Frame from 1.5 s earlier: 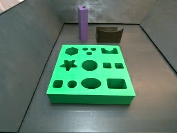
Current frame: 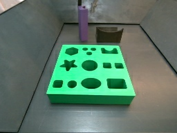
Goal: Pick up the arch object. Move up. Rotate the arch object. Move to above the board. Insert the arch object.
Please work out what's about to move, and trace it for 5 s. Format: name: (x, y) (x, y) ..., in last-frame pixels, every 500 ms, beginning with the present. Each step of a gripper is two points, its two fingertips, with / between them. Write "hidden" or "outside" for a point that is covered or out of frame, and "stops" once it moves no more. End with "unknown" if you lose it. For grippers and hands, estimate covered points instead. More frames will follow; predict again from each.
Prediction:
purple arch block: (83, 24) (83, 24) (83, 24) (83, 24) (83, 24) (83, 23) (82, 19) (82, 14) (79, 8) (78, 3) (77, 3)
gripper: (93, 12)/(81, 7) (90, 21)/(83, 15) (91, 18)/(87, 12) (85, 19)/(84, 13) (83, 17)/(83, 14) (83, 17)/(83, 14) (83, 16)/(82, 14) (83, 6)/(82, 3) outside outside outside

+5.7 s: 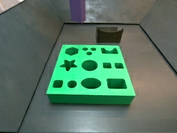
purple arch block: (77, 3) (77, 3) (77, 3) (77, 12) (78, 21) (78, 25) stops
gripper: outside outside outside (82, 6)/(74, 6) (83, 17)/(75, 17) (82, 17)/(75, 17) (86, 17)/(71, 17) (88, 6)/(69, 6) (87, 2)/(68, 1) (85, 3)/(70, 0) (83, 4)/outside

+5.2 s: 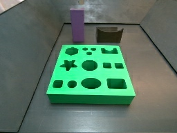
purple arch block: (78, 25) (78, 25) (78, 25) (78, 25) (80, 21) (84, 11) (86, 4) (86, 2) (85, 1) (83, 1) (80, 1)
gripper: (82, 4)/outside (79, 4)/outside (76, 6)/(77, 1) (77, 18)/(78, 12) (79, 19)/(79, 16) (83, 5)/(84, 3) outside outside outside outside outside

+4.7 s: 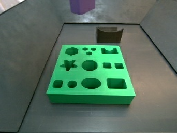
purple arch block: (82, 1) (79, 2) (78, 2) (75, 3) (73, 7) (73, 14) (74, 21) (77, 24) (85, 19) (95, 12) (102, 12)
gripper: outside outside outside outside outside (83, 2)/outside (81, 20)/(74, 15) (82, 20)/(77, 15) (85, 15)/(84, 10) (95, 4)/(97, 0) (102, 7)/(103, 4)

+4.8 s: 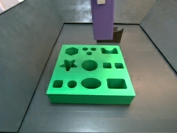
purple arch block: (103, 10) (102, 15) (104, 19) (107, 23) (107, 26) (108, 27) (110, 27) (112, 28) (113, 29) (114, 30) (116, 31)
gripper: (102, 4)/(104, 1) (102, 12)/(101, 8) (104, 15)/(104, 11) (109, 21)/(107, 17) (109, 20)/(108, 17) (109, 25)/(108, 20) (113, 23)/(112, 18) (113, 26)/(112, 21) (116, 25)/(114, 21) (115, 27)/(113, 23) (118, 28)/(116, 23)

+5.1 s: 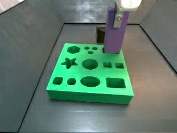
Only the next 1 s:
purple arch block: (116, 31) (113, 32) (110, 40)
gripper: (118, 28)/(116, 23) (116, 29)/(114, 24) (112, 38)/(111, 33)

